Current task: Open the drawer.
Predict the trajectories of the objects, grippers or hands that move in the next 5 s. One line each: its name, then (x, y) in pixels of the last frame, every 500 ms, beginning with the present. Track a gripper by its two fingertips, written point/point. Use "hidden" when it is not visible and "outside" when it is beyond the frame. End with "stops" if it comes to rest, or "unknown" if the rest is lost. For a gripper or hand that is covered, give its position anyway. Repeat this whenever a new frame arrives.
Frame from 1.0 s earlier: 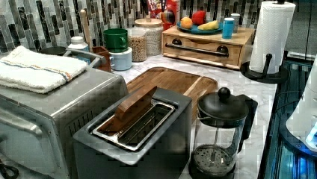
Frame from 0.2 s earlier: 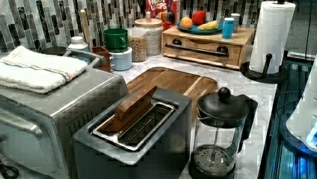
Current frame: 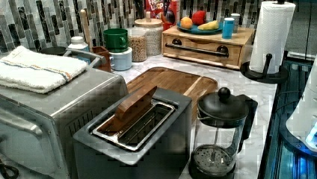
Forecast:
black robot gripper: (141, 16)/(165, 14) (161, 33)/(179, 26) (170, 36)/(182, 28) (174, 35)/(184, 26) (179, 38)/(188, 29) (177, 48)/(186, 40) (180, 57)/(189, 48) (184, 59)/(192, 50) (186, 64)/(194, 54) (182, 65)/(191, 56) (178, 66)/(188, 58)

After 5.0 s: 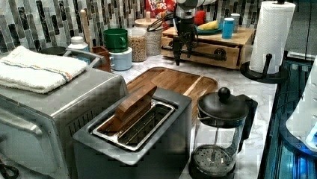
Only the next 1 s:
wooden drawer with black handle: (200, 52) (196, 56) (191, 60)
black robot gripper: (178, 66)/(188, 58) (170, 72)/(182, 64) (163, 79)/(176, 69)

